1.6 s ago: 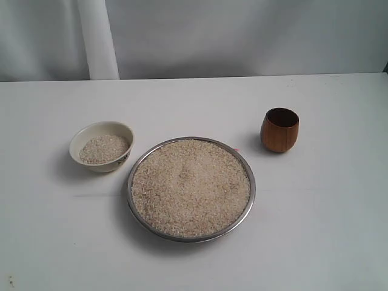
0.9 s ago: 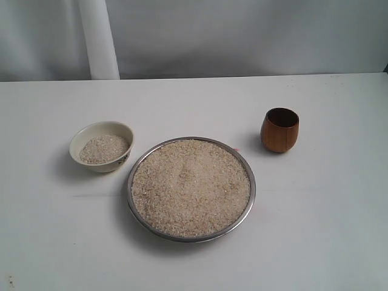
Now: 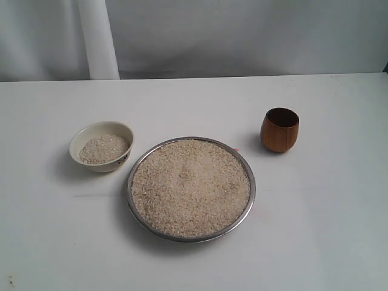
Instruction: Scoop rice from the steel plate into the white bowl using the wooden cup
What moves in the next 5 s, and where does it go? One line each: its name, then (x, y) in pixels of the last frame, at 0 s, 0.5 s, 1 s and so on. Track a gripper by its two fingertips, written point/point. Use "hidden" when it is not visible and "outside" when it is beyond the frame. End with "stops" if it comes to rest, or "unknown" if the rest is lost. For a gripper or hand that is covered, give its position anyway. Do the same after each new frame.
robot's right gripper: outside outside outside outside (341, 78)/(341, 78) (315, 61)/(315, 61) (289, 87)/(328, 80) (286, 98)/(329, 85) (277, 90)/(327, 76) (267, 92)/(317, 76) (262, 122)/(307, 106)

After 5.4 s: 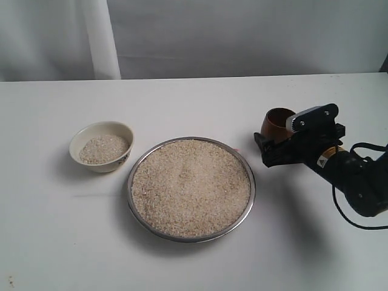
wooden cup: (279, 130) (279, 130) (279, 130) (279, 130) (278, 128) (277, 126) (273, 124) (269, 98) (232, 70) (230, 111) (224, 137)
robot's right gripper: (256, 137)/(298, 120) (256, 135)/(296, 120) (252, 135)/(291, 121) (252, 130)/(292, 120) (249, 126)/(288, 117) (254, 127)/(283, 121) (250, 131)/(277, 122) (245, 106)/(274, 92) (224, 90)/(249, 51) (228, 130)/(229, 86) (246, 160)/(226, 123)

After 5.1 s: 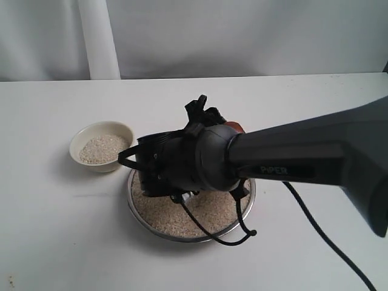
wooden cup: (223, 142) (218, 148) (213, 155) (209, 162) (205, 170) (202, 173) (199, 178) (197, 177) (182, 166) (169, 138) (153, 98)
robot's right gripper: (244, 161)/(223, 125) (234, 169)/(214, 134) (236, 179)/(216, 145) (225, 189)/(210, 153) (217, 196)/(206, 158) (211, 198)/(204, 159) (199, 200)/(201, 161) (195, 204)/(207, 167) (176, 182)/(197, 149) (160, 156)/(186, 124) (136, 103)/(167, 75)

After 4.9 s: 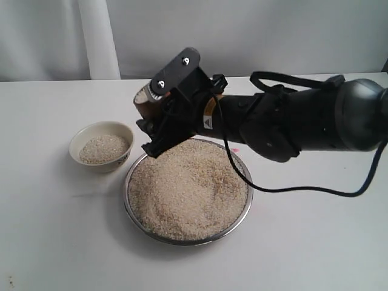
wooden cup: (155, 107) (143, 64) (109, 90) (112, 117) (117, 122) (122, 115) (123, 109) (119, 104) (116, 101) (115, 95) (120, 83)
robot's right gripper: (140, 118)/(171, 89) (128, 83)/(159, 57) (103, 110)/(127, 80) (114, 137)/(126, 102) (121, 129)/(119, 91) (127, 120)/(118, 82) (129, 120)/(109, 88) (135, 112)/(110, 81) (125, 106)/(96, 77) (122, 110)/(101, 74) (124, 91)/(129, 46)

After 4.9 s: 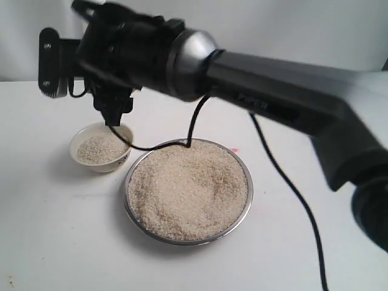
wooden cup: (116, 78) (133, 107) (171, 133) (208, 141) (209, 158) (208, 164) (201, 169) (193, 170) (186, 173) (191, 173) (187, 172)
robot's right gripper: (115, 95)/(117, 50) (155, 129)/(160, 87) (160, 177)/(164, 138) (221, 160)/(209, 123) (225, 175)/(212, 141) (222, 187)/(211, 153) (212, 195)/(202, 160) (201, 200)/(194, 164) (192, 201)/(189, 165) (192, 201)/(198, 165) (186, 197)/(199, 163)

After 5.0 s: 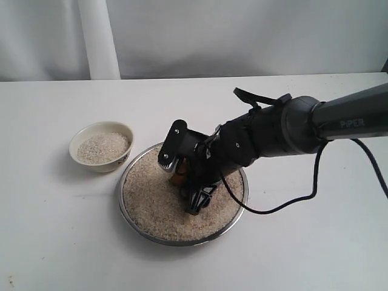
wooden cup: (187, 172) (186, 164) (183, 144) (181, 140) (167, 115) (143, 94) (112, 99) (125, 119) (121, 115) (123, 112) (122, 106)
robot's right gripper: (186, 197)/(199, 163) (183, 185)/(200, 151) (176, 164)/(197, 132) (174, 160)/(197, 129) (169, 151)/(192, 120) (124, 92)/(150, 60) (112, 119)/(127, 85) (126, 136)/(131, 99) (128, 126)/(124, 88) (132, 126)/(121, 90) (130, 119)/(112, 85)

